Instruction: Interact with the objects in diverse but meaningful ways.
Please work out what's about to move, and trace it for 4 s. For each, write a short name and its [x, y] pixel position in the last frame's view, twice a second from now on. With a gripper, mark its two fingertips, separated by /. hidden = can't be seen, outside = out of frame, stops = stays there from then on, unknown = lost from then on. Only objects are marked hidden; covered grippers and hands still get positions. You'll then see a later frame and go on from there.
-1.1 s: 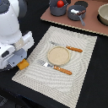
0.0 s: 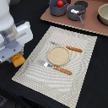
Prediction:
orange toy bread loaf: [16, 57] [28, 52] [39, 46] [50, 42] [56, 46] [61, 49] [60, 51] [60, 54] [59, 55]
gripper: [10, 59]/[20, 53] [17, 49]/[27, 43] [30, 42]/[39, 36] [43, 43]/[51, 37] [51, 47]/[59, 41] [56, 48]/[64, 43] [55, 50]/[63, 46] [55, 54]/[63, 50] [57, 54]/[71, 49]

